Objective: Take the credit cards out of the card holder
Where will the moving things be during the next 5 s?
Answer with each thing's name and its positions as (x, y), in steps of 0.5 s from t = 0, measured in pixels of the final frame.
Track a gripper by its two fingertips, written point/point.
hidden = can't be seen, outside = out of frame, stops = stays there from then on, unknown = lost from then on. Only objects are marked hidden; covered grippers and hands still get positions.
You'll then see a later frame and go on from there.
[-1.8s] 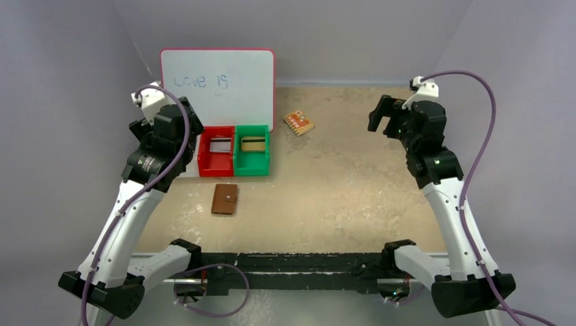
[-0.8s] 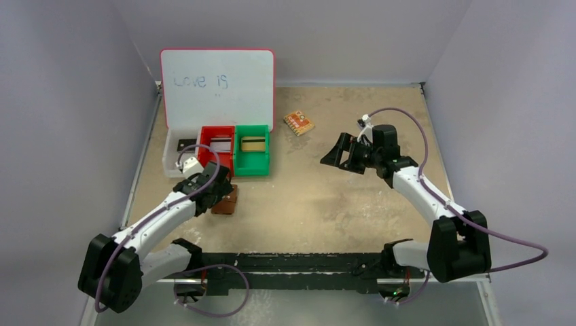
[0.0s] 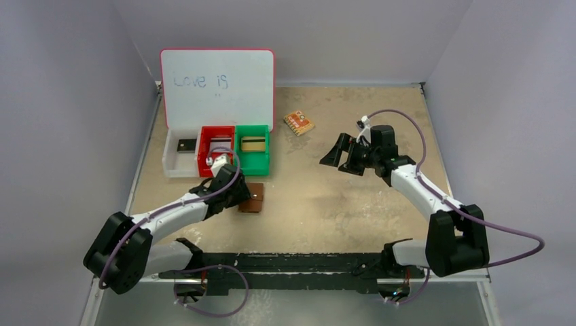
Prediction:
brown leather card holder: (251, 197) (270, 201) (281, 203) stops
robot's left gripper: (241, 198)/(250, 193) (270, 206)/(281, 202) (246, 196)/(261, 187) (232, 206)/(248, 196) (241, 206)/(257, 199) (254, 206)/(268, 199) (271, 205)/(284, 199) (269, 204)/(283, 200) (266, 206)/(282, 202) (269, 204)/(284, 201) (271, 204)/(285, 201)
robot's right gripper: (321, 161)/(338, 167) (317, 167)/(332, 171) (289, 189)/(302, 187) (276, 195)/(286, 192) (282, 198)/(291, 195) (285, 198)/(288, 198) (287, 199)/(287, 199) (302, 201)/(302, 201) (301, 200)/(307, 202) (287, 194)/(301, 196) (292, 204)/(301, 205)

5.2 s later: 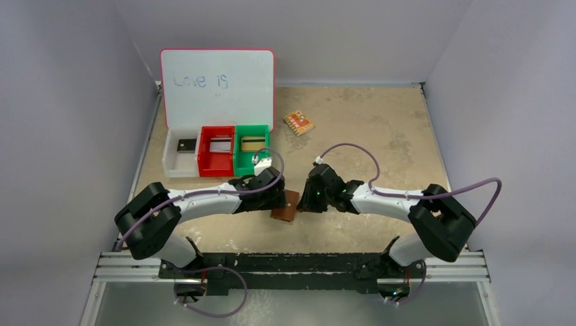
brown leather card holder: (285, 205) (286, 206) (292, 212) (294, 216) (286, 217) (292, 215) (301, 206) stops
robot's left gripper: (270, 204)/(285, 202) (273, 205)/(289, 203) (277, 206)/(292, 203) (284, 223)/(299, 222) (264, 213)/(281, 208) (253, 212)/(270, 205) (260, 212)/(277, 207) (269, 202)/(290, 198) (285, 201)/(300, 198) (287, 212)/(300, 209) (289, 211)/(304, 208)
robot's right gripper: (298, 208)/(302, 209) (303, 208)/(308, 209) (306, 209)/(306, 209) (306, 214)/(306, 214) (296, 211)/(296, 211) (303, 206)/(303, 206) (329, 215)/(329, 215) (326, 209)/(327, 209) stops

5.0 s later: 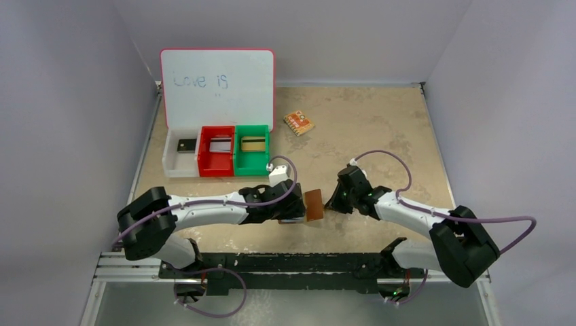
brown leather card holder: (301, 206) (300, 207) (300, 208) (299, 209) (298, 212) (297, 219) (298, 223) (299, 222) (297, 224) stops
robot's left gripper: (289, 211)/(304, 209) (300, 209)/(311, 208) (309, 212)/(310, 212) (306, 214)/(314, 213) (307, 216)/(317, 215) (311, 219)/(322, 219) (312, 221)/(322, 221) (305, 218)/(317, 218) (274, 193)/(289, 190) (256, 193)/(276, 187) (256, 149)/(278, 142)
robot's right gripper: (327, 206)/(327, 206) (324, 205)/(325, 206) (318, 200)/(327, 203) (314, 194)/(325, 197) (302, 190)/(314, 190) (308, 213)/(310, 213) (307, 204)/(316, 206) (312, 210)/(313, 210) (311, 216)/(316, 216) (308, 195)/(319, 195) (312, 197)/(325, 198)

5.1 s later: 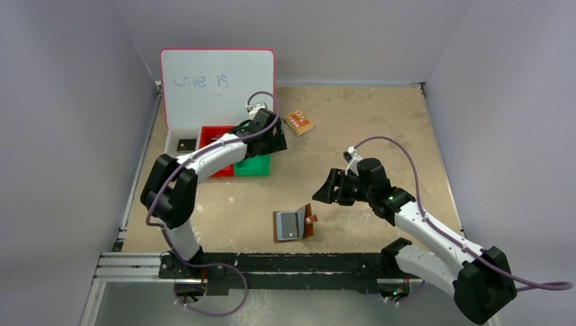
white plastic bin: (181, 152) (186, 154) (207, 160) (228, 164) stops
red plastic bin: (216, 151) (221, 152) (242, 155) (262, 158) stops
green plastic bin: (252, 150) (257, 149) (277, 150) (297, 151) stops
robot's left gripper: (261, 151)/(282, 145) (272, 150)/(292, 146) (290, 149)/(308, 145) (315, 151)/(333, 149) (297, 133)/(319, 130) (251, 176)/(273, 170) (275, 205)/(294, 200) (296, 214)/(312, 212) (313, 212)/(323, 210) (314, 222)/(321, 220) (310, 223)/(311, 223)
robot's right gripper: (313, 197)/(326, 197) (314, 197)/(327, 198) (316, 197)/(329, 198) (324, 190)/(338, 193) (317, 193)/(330, 194) (299, 210)/(311, 209) (311, 216)/(315, 217) (309, 217)/(313, 218) (320, 208)/(328, 212) (326, 210)/(329, 211) (318, 217)/(319, 217)

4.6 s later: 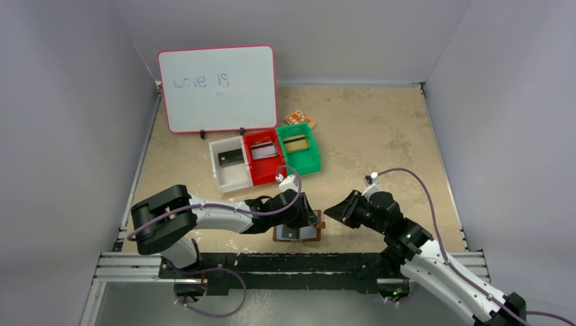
dark credit card: (291, 226) (291, 226) (291, 227) (292, 227) (293, 226) (296, 223) (298, 223) (299, 222) stops
robot's left gripper: (314, 221)/(318, 220) (309, 225)/(310, 224) (303, 221)/(306, 221) (288, 219)/(294, 218) (290, 221)/(295, 220) (287, 222)/(291, 221) (287, 221)/(293, 219) (289, 219)/(290, 219) (291, 219)/(291, 219) (289, 218)/(289, 218) (287, 218)/(295, 218)
robot's right gripper: (325, 212)/(327, 213) (316, 216)/(316, 216) (311, 218)/(312, 219) (304, 217)/(307, 217) (302, 221)/(306, 222) (298, 216)/(299, 216) (297, 216)/(299, 217) (303, 220)/(303, 220) (307, 218)/(307, 218) stops

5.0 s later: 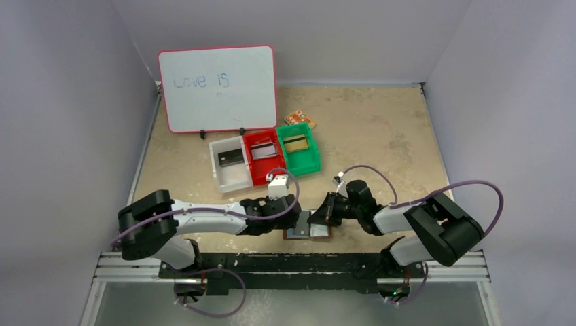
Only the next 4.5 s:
brown leather card holder: (308, 224) (309, 223) (310, 223) (311, 222) (313, 222) (313, 222) (315, 222) (317, 222) stops
dark credit card: (302, 223) (303, 223) (305, 222) (307, 222) (309, 222) (309, 222) (311, 222) (315, 220) (320, 218) (326, 217)
robot's left gripper: (288, 218)/(296, 218) (292, 218)/(295, 218) (294, 218)/(295, 218) (295, 218)/(295, 218) (295, 218)/(296, 218) (294, 219)/(299, 219) (301, 221)/(301, 221) stops
robot's right gripper: (308, 220)/(309, 220) (308, 219)/(309, 219) (309, 220)/(309, 220) (315, 218)/(315, 218) (318, 220)/(318, 220) (317, 220)/(317, 220) (317, 219)/(317, 219) (317, 219)/(318, 219) (320, 218)/(320, 218) (324, 216)/(324, 216)

